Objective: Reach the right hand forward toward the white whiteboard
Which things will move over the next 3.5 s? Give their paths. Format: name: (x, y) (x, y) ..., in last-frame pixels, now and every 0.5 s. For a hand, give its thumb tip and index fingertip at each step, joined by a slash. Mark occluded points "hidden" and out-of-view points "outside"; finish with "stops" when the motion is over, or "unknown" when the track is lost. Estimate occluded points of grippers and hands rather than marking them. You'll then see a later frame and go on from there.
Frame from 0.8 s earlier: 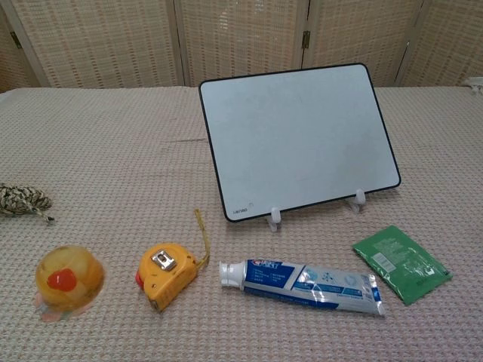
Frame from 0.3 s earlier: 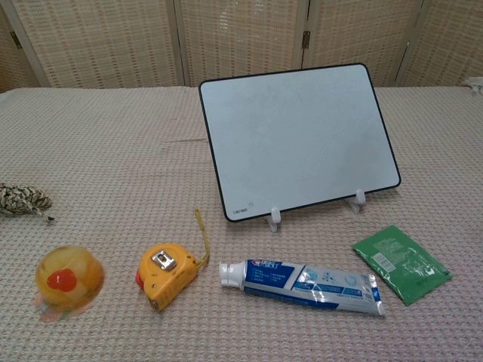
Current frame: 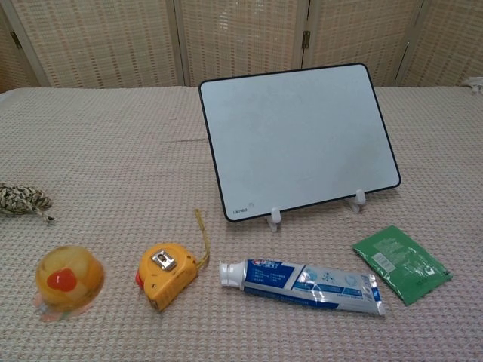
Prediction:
black and blue whiteboard eraser: hidden hidden hidden hidden (464, 180) (398, 149) (342, 126) (334, 124)
right robot hand: outside outside outside outside (481, 196)/(460, 162) (410, 164)/(393, 132) (351, 141)/(331, 87) outside

